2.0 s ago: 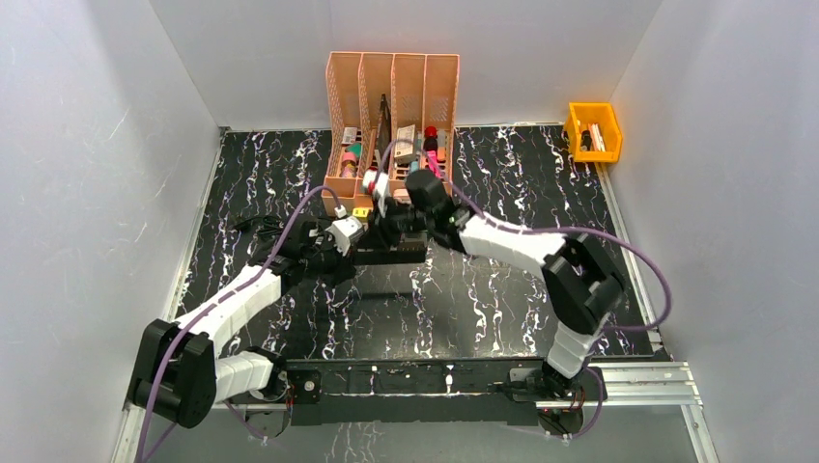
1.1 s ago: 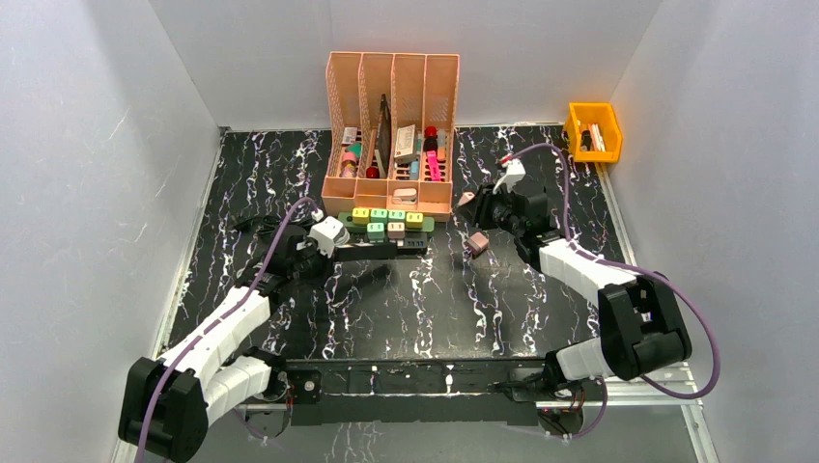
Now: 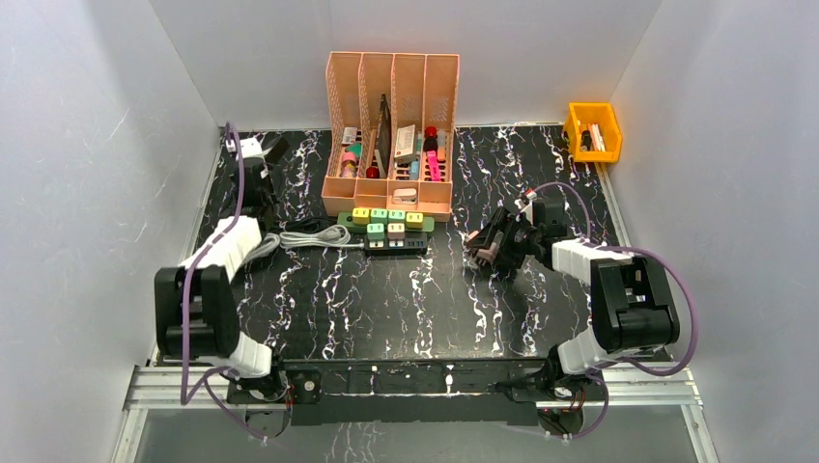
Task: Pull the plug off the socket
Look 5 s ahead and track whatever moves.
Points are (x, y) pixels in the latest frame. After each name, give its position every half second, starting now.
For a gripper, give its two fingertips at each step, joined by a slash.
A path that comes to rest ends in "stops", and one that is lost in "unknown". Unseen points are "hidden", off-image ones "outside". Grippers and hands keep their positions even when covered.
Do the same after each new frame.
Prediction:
black power strip: (269, 156) (256, 177) stops
black power strip: (395, 247) (395, 247) (395, 247) (395, 247) (394, 251) (394, 251) (394, 251) (389, 252) (381, 260) (381, 259) (387, 253)
green plug: (375, 230) (375, 230) (375, 231) (375, 231) (374, 234) (374, 234) (373, 234) (370, 235) stops
robot's left gripper: (256, 192)/(258, 192) (232, 199)/(267, 197) (290, 176)/(326, 177) (289, 228)/(325, 223) (304, 229)/(340, 225) (306, 232)/(342, 228) (318, 233)/(351, 227) (347, 235)/(371, 255) (355, 245)/(371, 273) (363, 251)/(378, 273) (366, 256)/(376, 266)
robot's right gripper: (469, 243)/(489, 257) (439, 213)/(465, 213) (394, 224)/(422, 214) (386, 219)/(411, 213) (389, 223)/(414, 216) (387, 235)/(407, 230) (388, 236)/(404, 233) (379, 238)/(392, 235) (373, 247)/(382, 243) (373, 242)/(382, 237) (378, 238)/(388, 233)

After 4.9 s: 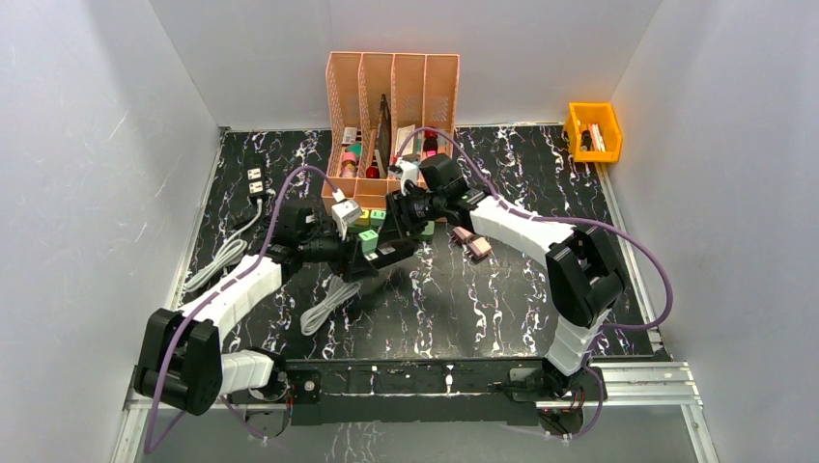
black power strip: (386, 255) (388, 250) (382, 245) (377, 244) (373, 244) (381, 245) (390, 246) (401, 262) stops
robot's left gripper: (368, 259)/(378, 271) (366, 255)/(376, 264) (359, 253)/(371, 262) (355, 251)/(367, 261) (353, 251)/(366, 261) (353, 251)/(366, 261) (360, 251)/(372, 262) (373, 257)/(379, 272) (379, 269)/(382, 284) stops
robot's right gripper: (376, 240)/(385, 236) (378, 232)/(391, 224) (411, 210)/(423, 208) (501, 258)/(512, 270) (497, 263)/(506, 276) (494, 243)/(513, 268) (412, 188)/(438, 188) (379, 238)/(392, 220) (387, 269)/(380, 240) (381, 266)/(373, 235) (365, 253)/(364, 247)

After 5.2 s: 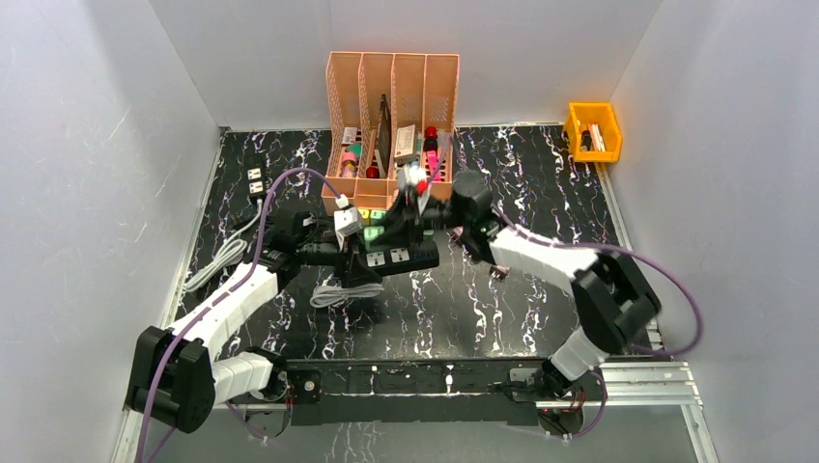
black power strip: (402, 258) (395, 253) (333, 230) (280, 209) (288, 200) (294, 198) stops
green power strip: (386, 225) (386, 225) (386, 225) (386, 225) (386, 225) (386, 225) (386, 227) (384, 233) (381, 241) (384, 246) (388, 236)
green plug: (374, 234) (414, 194) (480, 193) (499, 226) (502, 229) hidden hidden hidden hidden hidden hidden
yellow plug: (361, 216) (361, 216) (361, 216) (361, 216) (361, 216) (361, 216) (361, 217) (358, 218) (351, 226) (351, 235) (358, 223)
green plug: (379, 217) (379, 217) (379, 217) (379, 217) (379, 217) (379, 217) (379, 218) (376, 221) (368, 227) (369, 234) (375, 223)
green plug: hidden hidden (397, 219) (397, 219) (397, 219) (397, 219) (397, 221) (394, 225) (386, 229) (386, 234) (392, 225)
robot's left gripper: (381, 263)/(383, 278) (373, 258)/(379, 273) (283, 219)/(302, 220) (267, 226)/(300, 217) (262, 207)/(297, 196) (283, 205)/(318, 200) (290, 206)/(325, 204) (299, 208)/(333, 204) (327, 237)/(342, 210) (337, 242)/(335, 208) (340, 239)/(344, 204)
robot's right gripper: (369, 240)/(368, 231) (412, 180)/(417, 173) (509, 198)/(513, 204) (498, 213)/(508, 226) (486, 187)/(510, 198) (399, 221)/(419, 201) (400, 241)/(410, 218) (405, 230)/(408, 224) (392, 233)/(394, 226) (398, 231)/(402, 223) (406, 210)/(412, 203)

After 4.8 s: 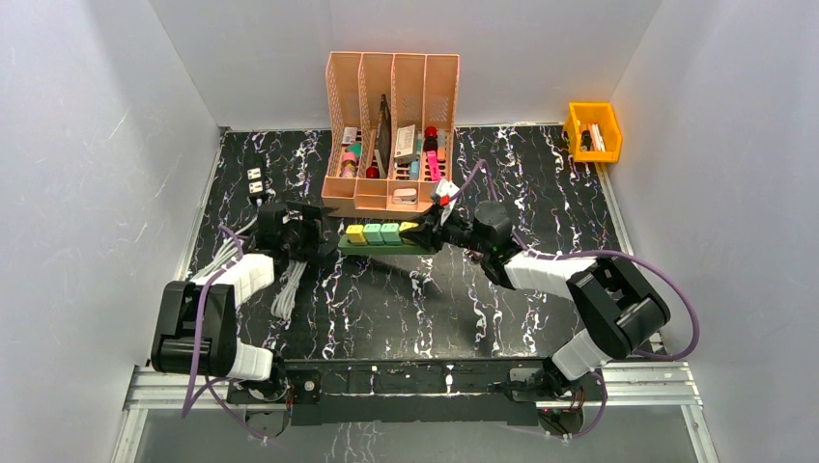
black power strip: (296, 198) (296, 198) (297, 197) (297, 197) (296, 197) (296, 197) (296, 197) (291, 197) (283, 198) (279, 196) (278, 194)
green power strip: (388, 244) (388, 219) (380, 223) (374, 230) (370, 236) (369, 231) (364, 224) (366, 235) (351, 230) (332, 229) (327, 231)
yellow plug: (408, 231) (411, 211) (400, 215) (396, 222) (392, 228) (388, 222) (385, 215) (402, 200) (420, 213) (413, 247) (384, 255)
yellow plug: (354, 234) (364, 202) (353, 207) (345, 215) (340, 222) (342, 210) (339, 204) (341, 209) (332, 209) (319, 206) (317, 207)
green plug: (372, 233) (379, 205) (368, 210) (361, 218) (357, 224) (357, 214) (356, 208) (360, 217) (351, 214) (336, 216) (334, 218)
green plug: (390, 233) (395, 209) (384, 214) (378, 220) (374, 226) (372, 218) (372, 212) (378, 226) (369, 220) (353, 224) (348, 229)
robot's left gripper: (339, 243)/(338, 209) (341, 245)/(343, 210) (343, 242)/(341, 207) (340, 238)/(334, 204) (340, 232)/(332, 199) (346, 218)/(343, 209) (337, 212)/(336, 203) (323, 213)/(324, 204) (298, 210)/(301, 202) (282, 199)/(288, 192) (289, 193)/(295, 187)
robot's right gripper: (400, 228)/(404, 220) (404, 209)/(409, 201) (389, 216)/(395, 208) (386, 222)/(391, 213) (381, 228)/(386, 219) (376, 220)/(381, 211) (375, 215)/(381, 206) (407, 186)/(411, 181) (416, 214)/(421, 211) (401, 245)/(406, 246) (380, 235)/(400, 228)

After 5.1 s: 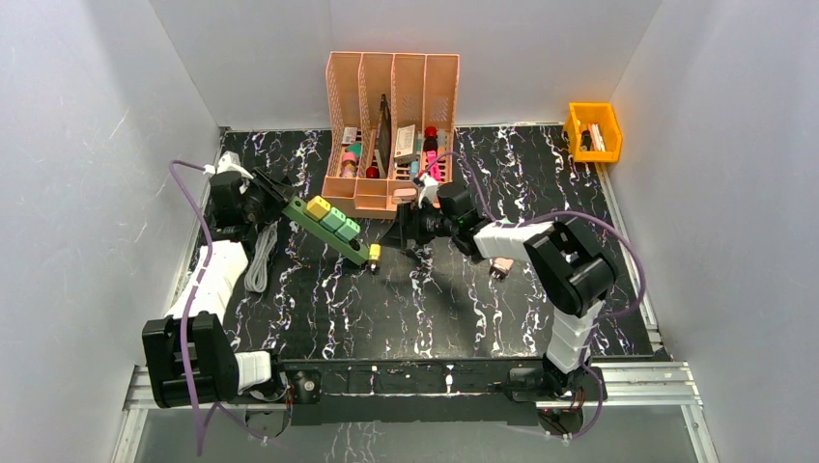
green power strip: (326, 231) (331, 233) (333, 234) (336, 232) (335, 230) (328, 232) (317, 235) (310, 235) stops
yellow plug: (375, 255) (380, 256) (381, 256) (394, 252) (407, 248) (407, 248) hidden (416, 247) stops
yellow plug: (317, 207) (326, 211) (325, 209) (326, 207) (333, 198) (340, 191) hidden (390, 250) stops
green plug: (348, 230) (354, 237) (355, 238) (358, 235) (357, 233) (350, 235) (339, 235) (330, 235) stops
robot's left gripper: (288, 194)/(294, 188) (300, 192)/(306, 187) (301, 192)/(307, 188) (302, 193)/(309, 188) (306, 187)/(313, 182) (295, 190)/(302, 185) (290, 190)/(297, 186) (272, 192)/(281, 187) stops
robot's right gripper: (380, 240)/(400, 234) (346, 198)/(353, 176) (319, 221)/(323, 195) (319, 213)/(320, 206) (327, 204)/(329, 198) (348, 173)/(350, 166) (395, 219)/(399, 213) (376, 268)/(378, 263) (384, 251)/(398, 228) (399, 237)/(418, 222) (405, 250)/(420, 239)

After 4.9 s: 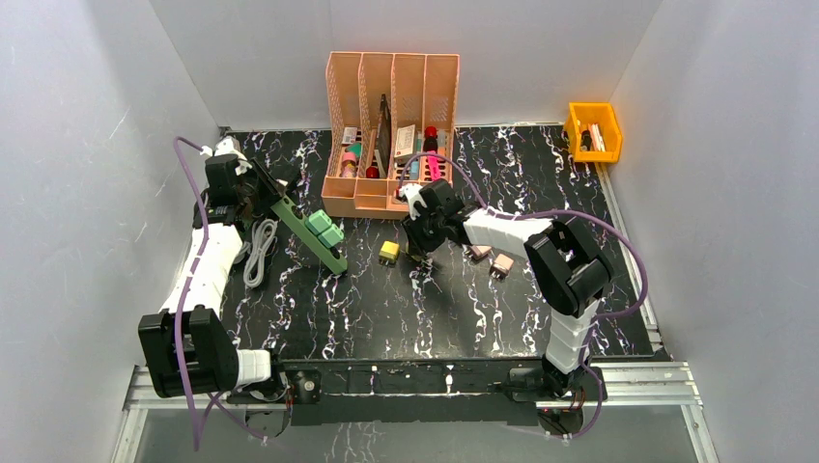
green power strip: (310, 235) (310, 235) (310, 235) (310, 235) (310, 235) (312, 235) (315, 235) (316, 235) (329, 234) (336, 227) (328, 235)
green plug: (319, 223) (319, 223) (319, 223) (319, 223) (319, 223) (322, 223) (325, 223) (326, 223) (336, 222) (343, 211) (366, 191)
green plug: (330, 235) (330, 235) (330, 235) (330, 235) (330, 235) (333, 237) (337, 238) (338, 238) (349, 237) (357, 226) (349, 238)
robot's left gripper: (272, 192)/(281, 187) (272, 192)/(281, 187) (273, 192)/(281, 187) (273, 192)/(281, 187) (273, 192)/(282, 187) (287, 189)/(295, 185) (290, 189)/(298, 185) (288, 188)/(296, 184) (292, 190)/(300, 186) (294, 188)/(302, 184) (287, 189)/(296, 185)
robot's right gripper: (411, 251)/(417, 246) (422, 254)/(429, 254) (408, 250)/(414, 254) (391, 238)/(406, 250) (394, 226)/(422, 226) (351, 220)/(363, 200) (325, 232)/(331, 208) (320, 232)/(322, 225) (324, 233)/(327, 227) (336, 223)/(339, 216) (359, 192)/(364, 185)

